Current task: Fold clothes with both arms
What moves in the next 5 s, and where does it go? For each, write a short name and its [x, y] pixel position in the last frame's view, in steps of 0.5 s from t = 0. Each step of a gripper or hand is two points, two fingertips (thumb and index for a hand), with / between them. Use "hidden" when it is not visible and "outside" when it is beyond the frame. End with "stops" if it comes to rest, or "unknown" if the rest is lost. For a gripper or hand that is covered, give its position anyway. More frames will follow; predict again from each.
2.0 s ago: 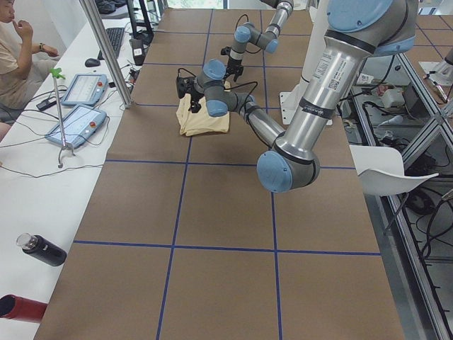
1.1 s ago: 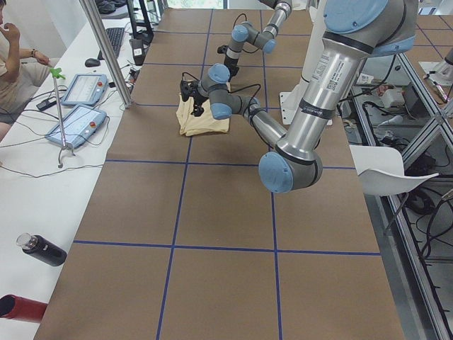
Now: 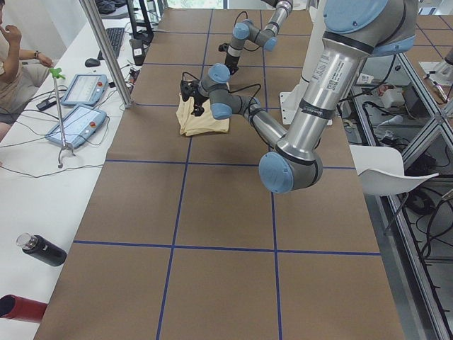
pale yellow shirt: [203, 111] [220, 101] [231, 98] [240, 96] [245, 95] stops
green-handled reacher stick: [61, 117] [61, 117] [61, 117] [61, 117] [58, 105] [52, 85] [47, 65] [46, 55] [51, 58] stops
hand on the left: [6, 29]/[1, 28] [4, 29]/[1, 28] [23, 45]/[23, 46] [46, 64]/[49, 67] [51, 72]/[56, 76] [45, 73]/[49, 77] [38, 74]/[42, 78] [36, 76]/[40, 80] [40, 80]/[43, 82] stops
robot's left gripper: [192, 114]/[190, 97] [195, 105]/[192, 87] [204, 95]/[201, 77] [225, 102]/[220, 86] [243, 114]/[239, 102] [245, 119]/[242, 109] [244, 121]/[241, 112] [243, 121]/[240, 112] [243, 121]/[241, 113] [244, 121]/[242, 114] [244, 118]/[244, 118]
robot's right gripper: [226, 81]/[226, 81] [248, 73]/[249, 73] [286, 75]/[288, 73] [281, 73]/[288, 66] [246, 71]/[255, 66] [231, 72]/[240, 67] [229, 73]/[238, 68] stops

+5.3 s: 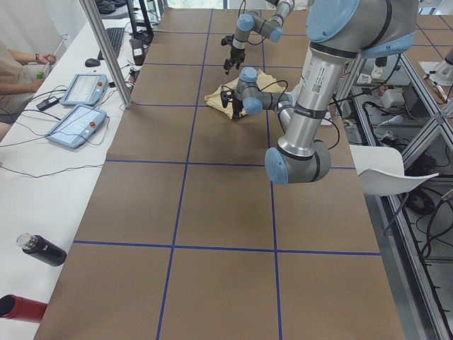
pale yellow shirt: [245, 94] [229, 102] [217, 110] stops
hand on the left: [40, 80]/[44, 81] [40, 80]/[44, 81] [40, 79]/[44, 81] [39, 76]/[43, 79] [39, 75]/[42, 78] [40, 77]/[44, 80] [40, 77]/[43, 79] [37, 69]/[40, 72] [35, 60]/[36, 65] [33, 54]/[33, 59] outside
robot's left gripper: [235, 118]/[235, 117] [195, 114]/[195, 114] [177, 113]/[177, 108] [183, 116]/[183, 103] [184, 116]/[184, 102] [184, 115]/[184, 102] [184, 115]/[185, 101] [185, 112]/[186, 99] [187, 110]/[187, 96] stops
robot's right gripper: [227, 75]/[237, 70] [227, 75]/[237, 70] [234, 81]/[244, 77] [248, 91]/[259, 89] [248, 94]/[261, 93] [247, 96]/[259, 95] [247, 97]/[258, 96] [249, 98]/[257, 97] [249, 98]/[256, 98] [250, 97]/[253, 97] [251, 97]/[252, 97]

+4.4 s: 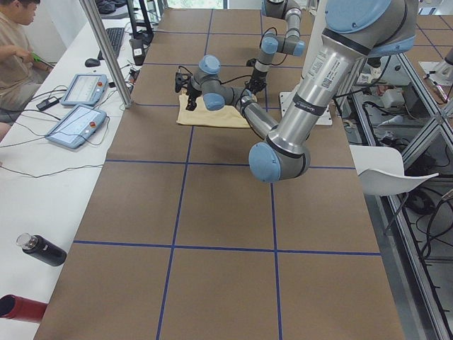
green-handled reacher stick: [44, 62] [48, 59] [53, 56] [57, 53] hidden hidden hidden hidden hidden hidden hidden
hand on the right: [49, 67]/[53, 69] [50, 59]/[53, 62] [50, 51]/[54, 54] [51, 45]/[54, 48] outside outside outside outside outside outside outside
robot's left gripper: [187, 109]/[188, 96] [188, 109]/[188, 96] [190, 108]/[189, 95] [209, 105]/[206, 90] [237, 103]/[232, 87] [251, 109]/[244, 95] [256, 118]/[249, 105] [257, 120]/[251, 109] [258, 121]/[251, 111] [261, 122]/[254, 113] [263, 121]/[258, 114]
robot's right gripper: [250, 97]/[253, 97] [251, 97]/[252, 97] [252, 95]/[253, 95] [255, 90]/[256, 90] stops

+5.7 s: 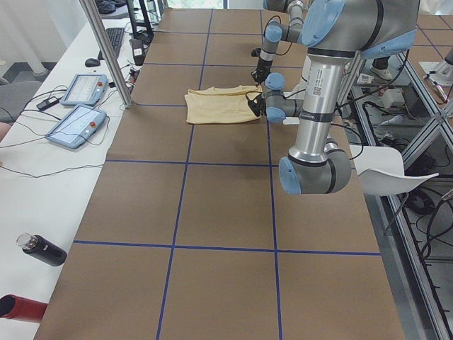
robot's left gripper: [262, 114]/[262, 114] [268, 100]/[268, 100] [258, 89]/[258, 89] [223, 101]/[222, 101] [204, 110]/[204, 110] [197, 115]/[196, 113] [191, 115]/[188, 103] [192, 138]/[196, 125] [190, 179]/[201, 162] [191, 216]/[205, 197] [191, 233]/[204, 212]
robot's right gripper: [258, 87]/[259, 87] [260, 78]/[261, 78] [251, 69]/[252, 69] [225, 75]/[226, 75] [209, 86]/[210, 85] [195, 85]/[201, 83] [182, 72]/[195, 69] [184, 53]/[193, 48] [194, 31]/[197, 25] [207, 15]/[207, 9] [215, 8]/[215, 3]

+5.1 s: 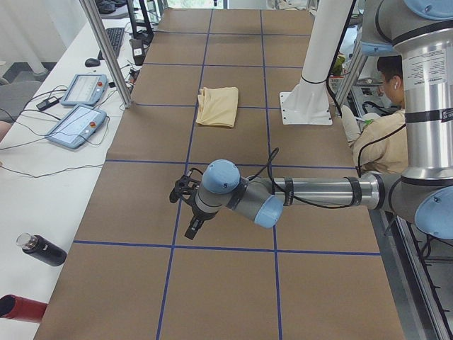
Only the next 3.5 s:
robot's left gripper: [190, 233]/[203, 212] [187, 230]/[199, 208] [195, 220]/[206, 198] [190, 214]/[202, 192] [186, 207]/[198, 186] [187, 203]/[200, 182] [189, 204]/[202, 183] [192, 207]/[204, 185]

